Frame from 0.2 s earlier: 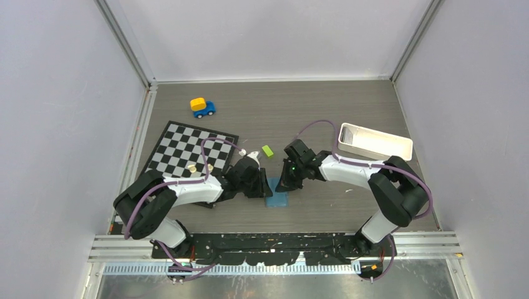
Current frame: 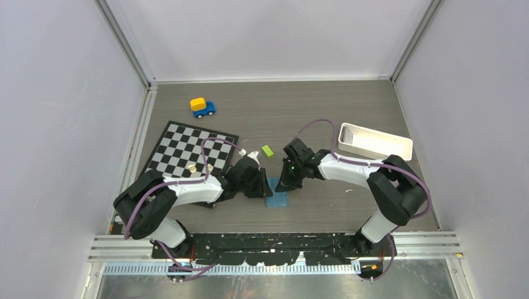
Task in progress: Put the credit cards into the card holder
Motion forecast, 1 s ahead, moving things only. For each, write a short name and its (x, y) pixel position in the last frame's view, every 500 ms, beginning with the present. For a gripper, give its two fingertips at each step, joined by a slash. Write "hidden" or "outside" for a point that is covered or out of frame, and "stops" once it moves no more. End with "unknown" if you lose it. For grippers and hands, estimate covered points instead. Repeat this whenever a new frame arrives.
robot's left gripper: (266, 193)/(271, 193) (253, 183)/(269, 184) (211, 157)/(232, 153)
robot's right gripper: (278, 191)/(278, 191) (276, 173)/(285, 175) (328, 143)/(340, 148)

